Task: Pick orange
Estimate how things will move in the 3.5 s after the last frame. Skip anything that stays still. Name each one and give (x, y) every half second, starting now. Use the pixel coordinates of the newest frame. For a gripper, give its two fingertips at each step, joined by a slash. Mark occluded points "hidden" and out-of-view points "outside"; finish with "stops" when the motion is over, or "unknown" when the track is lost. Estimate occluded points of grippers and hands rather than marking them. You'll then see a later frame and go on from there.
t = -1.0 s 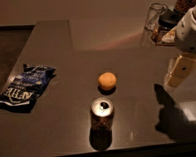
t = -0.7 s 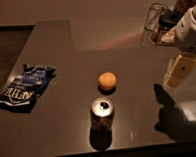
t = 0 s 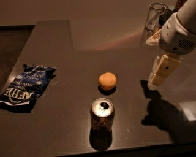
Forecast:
orange: (107, 81) (107, 81) (107, 81) (107, 81) (107, 81) (108, 76) (108, 71) (108, 68)
robot gripper: (151, 88)/(146, 43) (135, 94)/(129, 51) (119, 99)/(112, 59) (107, 102)/(101, 66) (104, 99)/(99, 69) (104, 91)/(99, 66) (104, 83)/(100, 63) (104, 77)/(100, 61)

